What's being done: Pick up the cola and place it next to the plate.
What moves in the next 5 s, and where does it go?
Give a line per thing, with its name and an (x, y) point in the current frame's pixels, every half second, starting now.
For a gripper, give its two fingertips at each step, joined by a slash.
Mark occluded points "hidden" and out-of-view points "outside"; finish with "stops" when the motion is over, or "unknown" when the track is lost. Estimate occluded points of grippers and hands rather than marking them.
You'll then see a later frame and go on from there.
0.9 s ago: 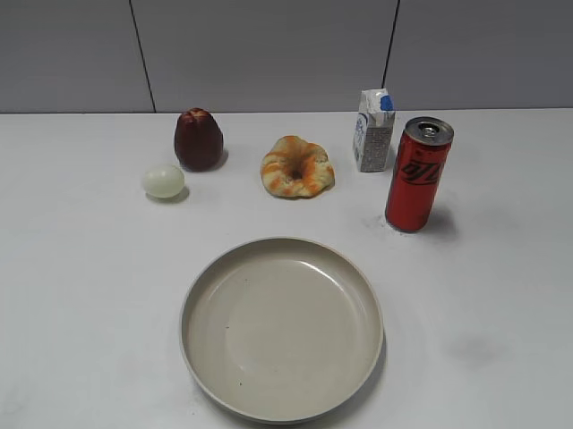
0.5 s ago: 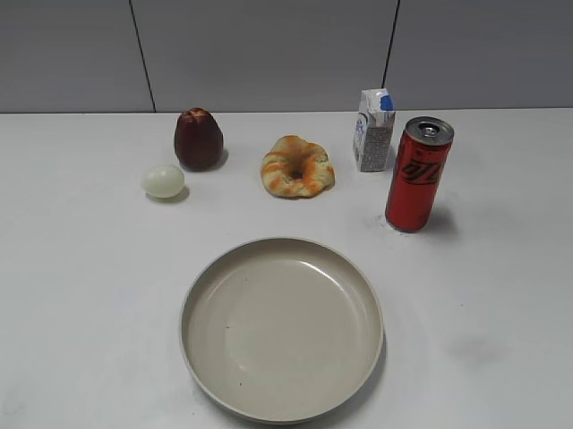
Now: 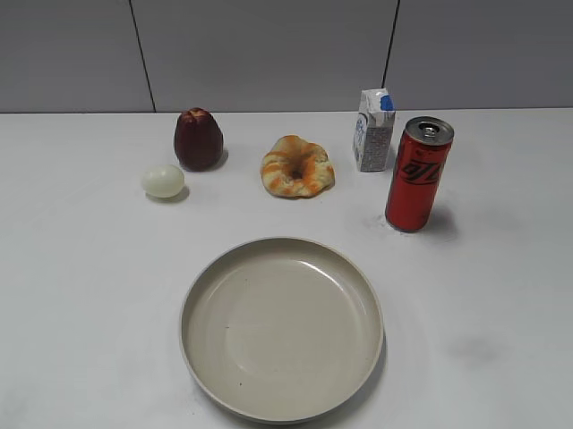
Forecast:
red cola can: (419, 174) (419, 174) (419, 174) (419, 174) (409, 172) (346, 156) (293, 149) (290, 184) stops
robot's right gripper: outside (544, 118)/outside (408, 130)/(462, 119) (405, 124)/(457, 111) (402, 159)/(444, 148) (369, 104)/(409, 95) (267, 135)/(305, 121) (272, 172)/(307, 156) (264, 136)/(311, 115) (388, 32)/(452, 16) outside

